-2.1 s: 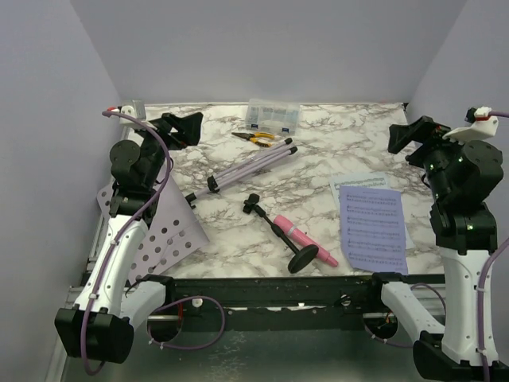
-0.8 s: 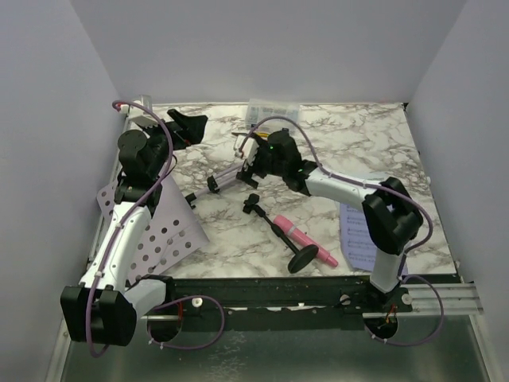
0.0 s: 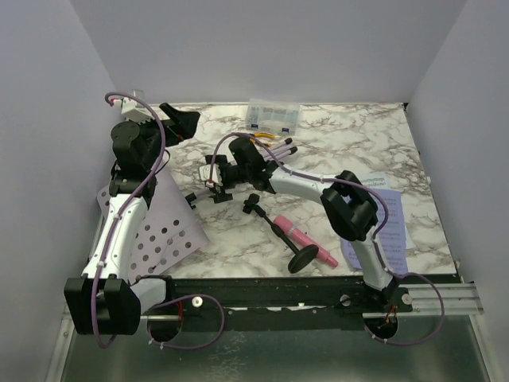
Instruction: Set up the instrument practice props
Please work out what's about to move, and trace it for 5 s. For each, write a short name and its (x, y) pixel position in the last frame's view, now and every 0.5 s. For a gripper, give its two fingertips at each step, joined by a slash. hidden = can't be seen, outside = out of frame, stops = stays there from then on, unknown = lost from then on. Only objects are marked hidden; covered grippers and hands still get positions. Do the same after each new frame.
lilac perforated music stand: (177, 208) (177, 208) (176, 206) (177, 196) (186, 184) (203, 144) (211, 103) (241, 92) (270, 89) (285, 93) (291, 96)
robot's left gripper: (176, 119)/(197, 112) (176, 119)/(197, 112) (171, 118)/(191, 110) (167, 114)/(186, 105) (157, 81)/(177, 74) (153, 97)/(175, 94) (108, 114)/(140, 106) (159, 148)/(179, 137) (230, 124)/(244, 124) (251, 131)/(266, 138) (261, 137)/(275, 144)
robot's right gripper: (209, 196)/(204, 170) (205, 201)/(198, 183) (198, 193)/(194, 183) (194, 182)/(194, 180) (204, 182)/(204, 177) (217, 150)/(220, 145) (232, 122)/(236, 118) (252, 93)/(256, 91) (254, 92)/(259, 90) (266, 100)/(270, 98) (273, 108)/(277, 105)

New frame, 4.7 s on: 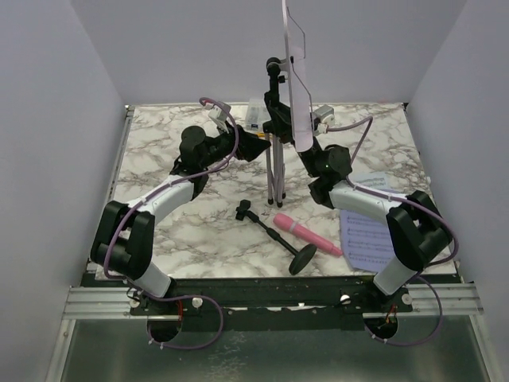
lilac perforated music stand: (289, 94) (291, 97) (296, 99) (295, 106) (293, 110) (295, 110) (298, 108) (297, 109) (302, 107) (297, 104) (289, 103)
robot's left gripper: (258, 135)/(269, 141) (263, 140)/(278, 148) (275, 143)/(287, 152) (272, 146)/(283, 156) (262, 145)/(280, 160) (249, 135)/(266, 148) (258, 143)/(272, 152) (266, 148)/(276, 155) (273, 153)/(279, 156) (273, 148)/(281, 152) (264, 148)/(271, 152)
robot's right gripper: (269, 104)/(274, 101) (270, 109)/(275, 107) (278, 113)/(282, 111) (274, 122)/(278, 119) (273, 126)/(277, 122) (274, 125)/(278, 122) (277, 123)/(282, 120) (278, 122)/(283, 119) (281, 120)/(286, 117) (285, 118)/(290, 115) (271, 123)/(275, 120)

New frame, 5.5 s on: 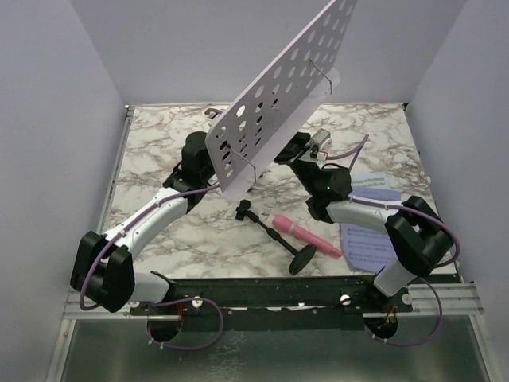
lilac perforated music stand: (274, 107) (285, 97) (276, 93) (260, 90) (249, 87) (242, 84) (243, 84) (245, 85) (245, 86) (246, 86) (249, 87)
robot's left gripper: (242, 138)/(250, 141) (240, 132)/(254, 137) (241, 129)/(254, 135) (243, 134)/(245, 135) (241, 134)/(242, 135) (236, 133)/(238, 134) stops
robot's right gripper: (259, 124)/(263, 121) (266, 120)/(270, 117) (263, 115)/(267, 112) (253, 110)/(256, 107) (251, 106)/(255, 103) (248, 113)/(256, 108) (256, 131)/(273, 120) (252, 158)/(262, 146) (246, 158)/(251, 148) (241, 158)/(245, 147) (239, 154)/(241, 150)

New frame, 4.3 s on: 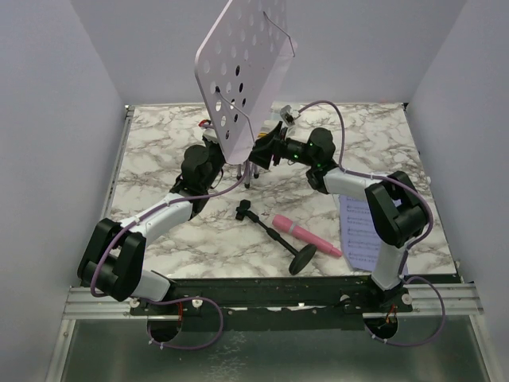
lilac perforated music stand: (244, 85) (248, 87) (251, 88) (254, 89) (248, 90) (239, 93) (230, 97) (217, 102) (209, 102) (203, 103) (198, 102)
robot's left gripper: (238, 135)/(239, 136) (234, 134)/(236, 134) (238, 135)/(239, 136) (235, 136)/(237, 137) (231, 136)/(233, 136) (226, 139)/(228, 140) (222, 142)/(224, 143) (203, 147)/(219, 149) (189, 173)/(215, 167) (191, 189)/(216, 183) (209, 174)/(224, 173)
robot's right gripper: (243, 156)/(248, 146) (235, 156)/(239, 147) (243, 155)/(243, 155) (243, 160)/(243, 160) (235, 163)/(235, 163) (228, 169)/(228, 168) (225, 173)/(225, 173) (220, 180)/(220, 180) (217, 183)/(217, 182) (216, 184)/(216, 184) (214, 186)/(214, 185)

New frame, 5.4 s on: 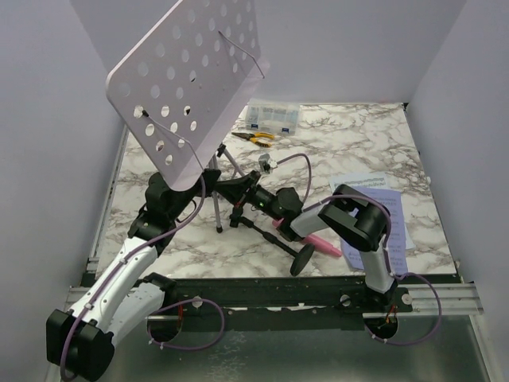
lilac perforated music stand: (193, 102) (190, 105) (192, 105) (197, 103) (202, 110) (210, 110) (213, 112) (210, 109) (194, 96) (184, 90) (178, 90)
robot's left gripper: (216, 170)/(218, 170) (215, 172)/(217, 172) (216, 173)/(218, 173) (219, 173)/(221, 174) (222, 181)/(224, 182) (228, 184)/(230, 185) (230, 188)/(232, 188) (227, 186)/(230, 186) (210, 179)/(218, 176) (176, 199)/(197, 186) (190, 175)/(208, 168)
robot's right gripper: (213, 187)/(213, 187) (233, 192)/(246, 183) (223, 163)/(237, 148) (222, 152)/(224, 150) (235, 156)/(237, 154) (244, 158)/(246, 156) (245, 160)/(247, 158) (249, 163)/(251, 161) (244, 165)/(248, 163) (233, 168)/(238, 167) (231, 171)/(237, 169)

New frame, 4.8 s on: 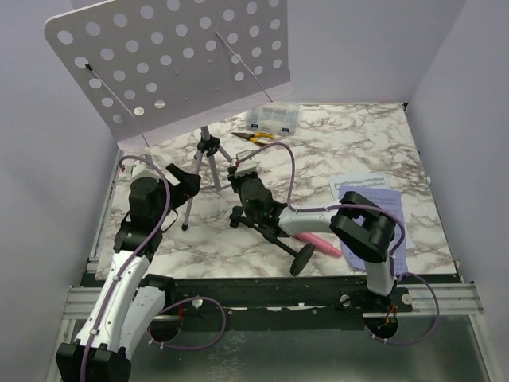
lilac perforated music stand: (181, 89) (172, 92) (170, 95) (173, 96) (188, 96) (201, 94) (201, 91) (198, 91) stops
robot's left gripper: (179, 187)/(199, 176) (194, 168)/(210, 165) (204, 169)/(206, 169) (206, 170)/(209, 171) (212, 171)/(214, 172) (226, 174)/(228, 176) (222, 172)/(224, 172) stops
robot's right gripper: (232, 171)/(238, 169) (225, 176)/(230, 173) (225, 180)/(229, 177) (214, 170)/(225, 160) (226, 163)/(228, 161) (242, 165)/(244, 163) (248, 180)/(260, 172) (246, 182)/(257, 166) (228, 176)/(235, 157) (222, 168)/(227, 152) (219, 168)/(224, 151)

